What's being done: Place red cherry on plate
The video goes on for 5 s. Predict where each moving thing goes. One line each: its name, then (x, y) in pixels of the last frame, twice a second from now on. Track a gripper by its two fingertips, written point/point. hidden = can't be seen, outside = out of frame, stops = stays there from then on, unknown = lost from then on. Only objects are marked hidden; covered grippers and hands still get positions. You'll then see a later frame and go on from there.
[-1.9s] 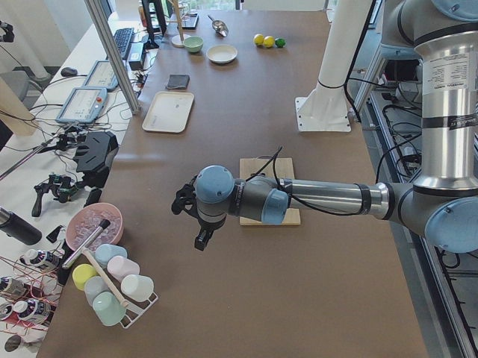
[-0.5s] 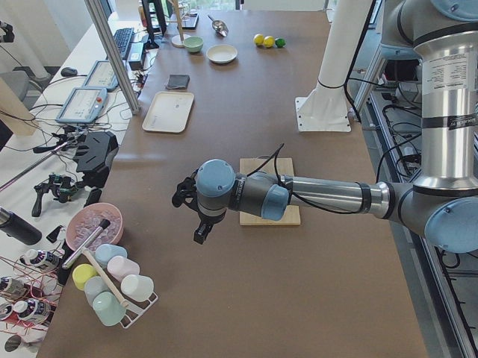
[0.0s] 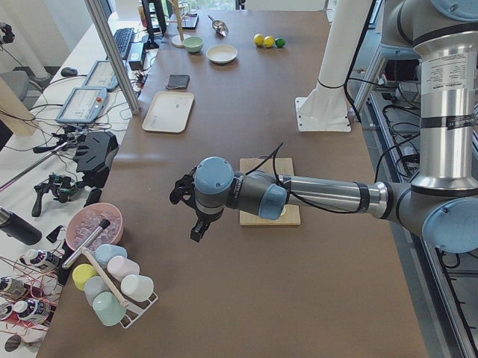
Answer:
cream round plate: (222, 54) (222, 54) (222, 54) (222, 54) (221, 54) (220, 55) (220, 61) (224, 74) (233, 92) (240, 107) (240, 109)
robot's left gripper: (200, 236)/(214, 213) (198, 234)/(213, 212) (199, 235)/(214, 212) (199, 234)/(214, 212) (197, 233)/(213, 211) (197, 233)/(212, 211) (200, 219)/(211, 196) (218, 186)/(221, 164) (241, 178)/(242, 159) (253, 178)/(253, 160) (255, 180)/(255, 165)
robot's right gripper: (243, 11)/(240, 7) (237, 26)/(236, 22) (229, 35)/(230, 30) (224, 45)/(226, 40) (224, 49)/(226, 45) (223, 49)/(224, 49) (220, 52)/(221, 51) (229, 70)/(229, 70) (239, 89)/(239, 88) (245, 96)/(245, 96) (241, 97)/(245, 94)

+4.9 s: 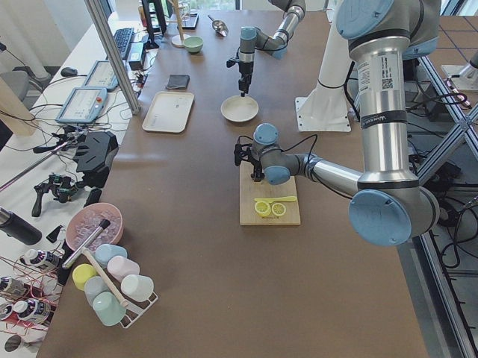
robot's left gripper: (255, 180)/(255, 165) (253, 181)/(253, 170) (253, 179)/(253, 173) (253, 178)/(253, 174) (251, 163)/(251, 160) (244, 128)/(244, 125) (240, 107)/(239, 104) (239, 106)/(238, 100) (236, 113)/(236, 99) (218, 130)/(225, 116) (195, 175)/(208, 158)
robot's right gripper: (242, 97)/(245, 94) (240, 96)/(246, 91) (238, 90)/(243, 86) (230, 71)/(234, 66) (226, 55)/(228, 50) (231, 42)/(231, 37) (236, 33)/(235, 27) (239, 29)/(238, 24) (238, 27)/(237, 22) stops

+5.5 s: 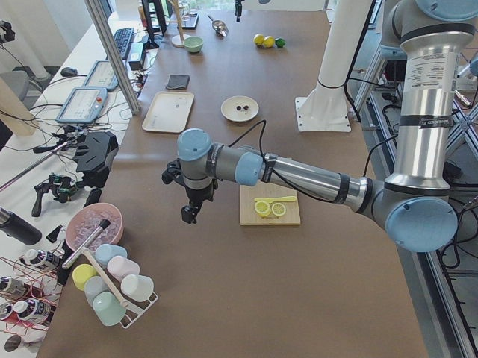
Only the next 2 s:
robot's left gripper: (198, 231)/(213, 210) (210, 250)/(224, 227) stops
robot's right gripper: (238, 23)/(237, 17) (240, 15)/(238, 9) (243, 6)/(241, 0) stops

